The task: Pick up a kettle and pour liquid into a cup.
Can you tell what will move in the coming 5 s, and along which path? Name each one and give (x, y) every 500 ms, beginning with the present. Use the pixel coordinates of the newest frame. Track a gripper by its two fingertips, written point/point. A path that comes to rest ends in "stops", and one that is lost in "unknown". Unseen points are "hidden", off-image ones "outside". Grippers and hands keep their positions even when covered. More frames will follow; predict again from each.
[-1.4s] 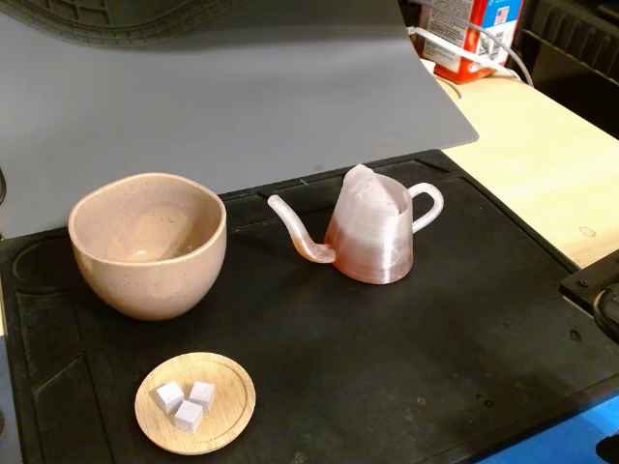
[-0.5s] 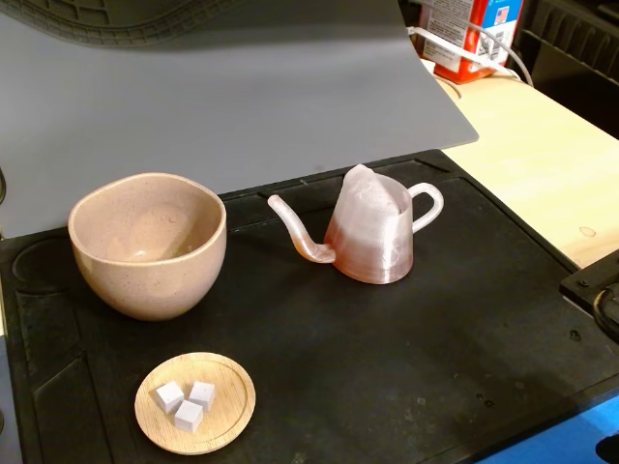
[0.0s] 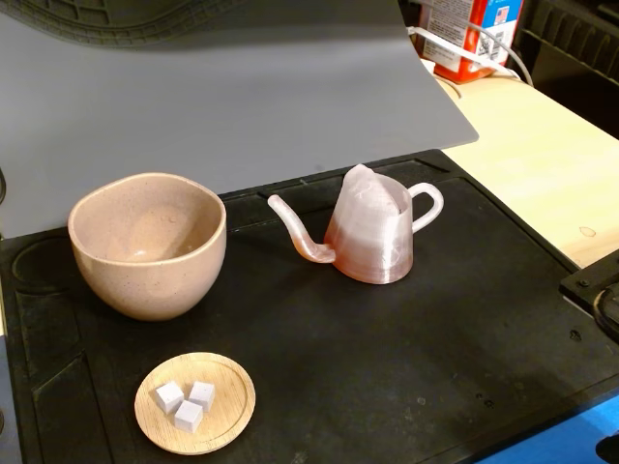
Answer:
gripper: outside outside outside outside (614, 424)/(614, 424) (517, 229)/(516, 229) (481, 196)/(481, 196) (437, 176)/(423, 185) (426, 171)/(397, 195) (430, 168)/(401, 190) (431, 163)/(427, 165)

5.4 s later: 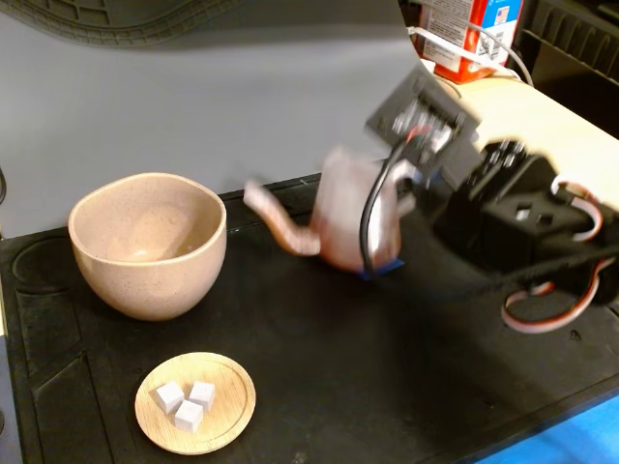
translucent pink kettle: (348, 213) (348, 147) (324, 136) (312, 127) (314, 106) (313, 92) (317, 111) (343, 207) (353, 213) stops
gripper: (414, 138)/(411, 140) (421, 78)/(417, 81) (391, 55)/(387, 59) (358, 22)/(355, 27) outside/(353, 1) outside (393, 32)/(390, 36) (404, 136)/(401, 139) (415, 148)/(412, 151) (420, 147)/(418, 149) (412, 145)/(410, 148)

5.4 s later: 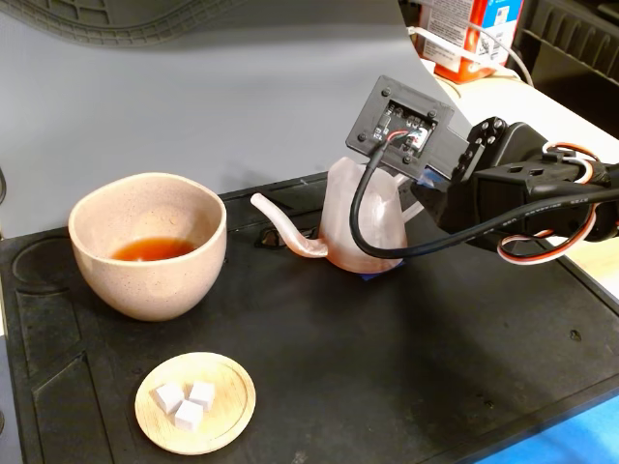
gripper: (413, 155)/(411, 158) (413, 155)/(411, 158) (410, 168)/(394, 191) (407, 165)/(384, 195) (416, 192)/(393, 221) (436, 186)/(412, 217) (512, 104)/(508, 106) (545, 92)/(544, 92) (570, 141)/(569, 141) (557, 247)/(556, 247) (590, 403)/(589, 404)

